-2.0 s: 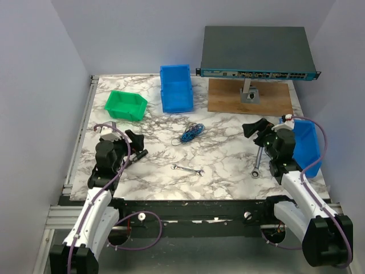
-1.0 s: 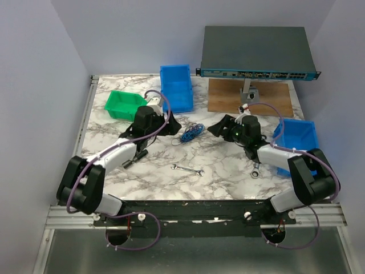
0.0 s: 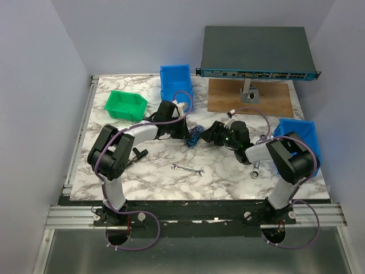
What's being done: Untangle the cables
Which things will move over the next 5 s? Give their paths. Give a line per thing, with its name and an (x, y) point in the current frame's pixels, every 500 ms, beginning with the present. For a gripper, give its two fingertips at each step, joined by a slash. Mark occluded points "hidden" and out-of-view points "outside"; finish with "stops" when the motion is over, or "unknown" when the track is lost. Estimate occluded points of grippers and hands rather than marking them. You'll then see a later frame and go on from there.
thin blue cable: (194, 136) (194, 137) (185, 135) (183, 136) (195, 141) (197, 142) (197, 141) (204, 139) (210, 137) (214, 136) (201, 140)
thin black cable: (192, 138) (191, 138) (182, 137) (181, 138) (194, 143) (196, 144) (195, 145) (188, 142) (182, 140) (174, 138) (167, 151)
thin purple cable: (194, 134) (194, 135) (184, 133) (183, 134) (195, 141) (197, 141) (197, 141) (203, 139) (209, 137) (211, 136) (199, 141)
robot's left gripper: (192, 138)/(192, 138) (197, 139)/(197, 139) (168, 133)/(168, 133) (192, 133)/(197, 134) (187, 133)/(196, 133) (193, 140)/(194, 140) (193, 140)/(194, 140) (190, 140)/(191, 140) (157, 139)/(157, 139) (146, 132)/(146, 132) (165, 126)/(180, 126)
robot's right gripper: (198, 135)/(207, 137) (201, 135)/(201, 135) (224, 130)/(224, 130) (207, 131)/(218, 135) (200, 132)/(209, 133) (198, 135)/(207, 137) (198, 137)/(205, 139) (205, 136)/(205, 136) (233, 134)/(233, 134) (237, 133)/(237, 133) (210, 133)/(210, 133)

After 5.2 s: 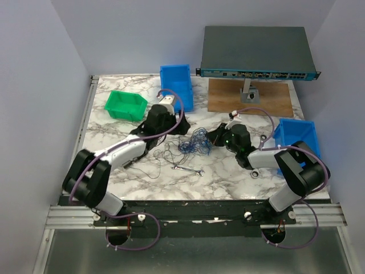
thin blue cable: (196, 142) (195, 142) (195, 140) (195, 138) (190, 139) (193, 136) (195, 136) (197, 138) (196, 138) (192, 137) (188, 137)
thin black cable: (164, 156) (164, 156) (166, 155) (167, 154) (166, 155) (167, 154) (167, 154) (166, 154) (164, 153) (160, 153) (153, 156)
thin purple cable: (193, 143) (193, 143) (192, 141) (191, 139) (188, 141) (189, 138) (188, 138) (187, 139) (187, 138) (187, 135) (184, 135)
robot's left gripper: (177, 124)/(190, 126) (193, 137)/(199, 139) (183, 136)/(183, 136) (171, 132)/(171, 132) (174, 133)/(174, 133) (168, 132)/(169, 132) (155, 131)/(156, 131) (180, 127)/(193, 128) (190, 138)/(191, 138) (170, 133)/(171, 133) (162, 131)/(162, 131)
robot's right gripper: (206, 134)/(207, 134) (206, 134)/(206, 134) (217, 132)/(217, 132) (212, 130)/(223, 134) (196, 133)/(205, 134) (208, 131)/(208, 131) (223, 131)/(223, 132) (208, 133)/(208, 133) (207, 134)/(208, 134) (224, 130)/(224, 131) (231, 131)/(232, 132)

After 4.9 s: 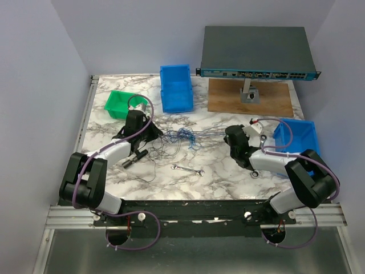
thin blue cable: (187, 137) (183, 137) (178, 139) (180, 138) (180, 137) (180, 137) (180, 136) (187, 133) (203, 129) (214, 130) (210, 127)
thin black cable: (153, 156) (153, 156) (153, 156) (153, 156) (153, 156) (153, 156) (153, 156) (160, 155) (173, 153) stops
thin purple cable: (184, 135) (182, 136) (178, 136) (178, 136) (180, 135) (181, 135) (180, 135) (181, 134) (183, 133) (184, 135) (191, 133)
robot's left gripper: (161, 132)/(162, 132) (158, 132)/(158, 132) (171, 129)/(171, 129) (171, 130)/(171, 130) (171, 130)/(171, 129) (171, 130)/(171, 130) (171, 131)/(171, 131) (170, 131)/(170, 131) (153, 129)/(153, 129) (134, 136)/(134, 136) (161, 127)/(173, 126)
robot's right gripper: (230, 131)/(231, 132) (234, 132)/(234, 133) (199, 135)/(210, 135) (178, 146)/(189, 140) (174, 150)/(186, 143) (173, 149)/(186, 144) (176, 145)/(190, 142) (191, 138)/(192, 138) (224, 135)/(225, 135) (235, 137)/(235, 137) (223, 133)/(223, 133)

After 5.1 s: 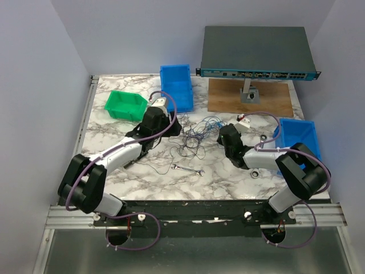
thin blue cable: (209, 127) (209, 127) (209, 127) (212, 128) (218, 130) (222, 131) (225, 132) (227, 131) (229, 132) stops
thin black cable: (174, 152) (174, 152) (174, 152) (176, 149) (174, 138) (157, 126) (146, 119) (145, 117) (143, 116) (141, 115) (139, 115)
robot's left gripper: (169, 127)/(181, 127) (174, 138)/(183, 139) (166, 153)/(178, 154) (173, 161)/(173, 161) (134, 125)/(134, 125) (105, 108)/(105, 108) (119, 101)/(119, 101) (120, 100)/(120, 100) (122, 103)/(122, 103) (117, 102)/(118, 102) (111, 101)/(111, 101)
robot's right gripper: (222, 132)/(222, 132) (221, 132)/(221, 132) (221, 132)/(221, 132) (221, 132)/(222, 132) (239, 138)/(239, 138) (242, 136)/(242, 137) (213, 132)/(229, 135) (187, 139)/(200, 129) (164, 138)/(172, 128) (173, 131)/(173, 131) (173, 134)/(186, 126)

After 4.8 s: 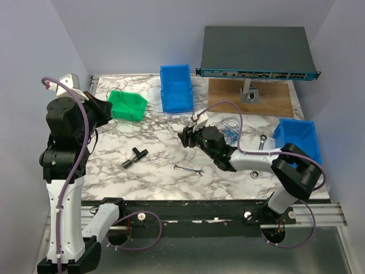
thin black cable: (139, 115) (139, 114) (140, 118) (118, 121) (114, 118) (121, 107) (139, 76) (162, 59) (174, 69) (165, 61) (153, 57)
robot's left gripper: (110, 102)/(110, 102) (112, 101)/(112, 101) (109, 102)/(109, 102) (86, 110)/(87, 109) (100, 105)/(100, 105) (102, 75)/(102, 75) (131, 50)/(131, 50) (148, 17)/(148, 17) (162, 32)/(162, 32) (150, 35)/(150, 35) (138, 13)/(138, 13)
robot's right gripper: (178, 134)/(186, 129) (164, 130)/(174, 121) (177, 129)/(177, 129) (232, 132)/(232, 132) (223, 128)/(234, 133) (222, 127)/(234, 131) stops

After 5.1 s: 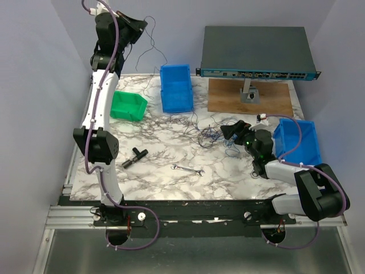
thin black cable: (152, 57) (151, 52) (157, 49) (169, 53) (168, 49) (164, 52) (167, 62) (170, 72) (174, 82) (175, 88) (176, 92)
robot's left gripper: (144, 22)/(144, 21) (145, 23)/(145, 23) outside (161, 19)/(161, 19) (156, 21)/(157, 21) (144, 16)/(144, 16) (160, 35)/(161, 35) (170, 66)/(170, 66) (174, 68)/(174, 68) (178, 49)/(179, 49) (179, 71)/(179, 71)

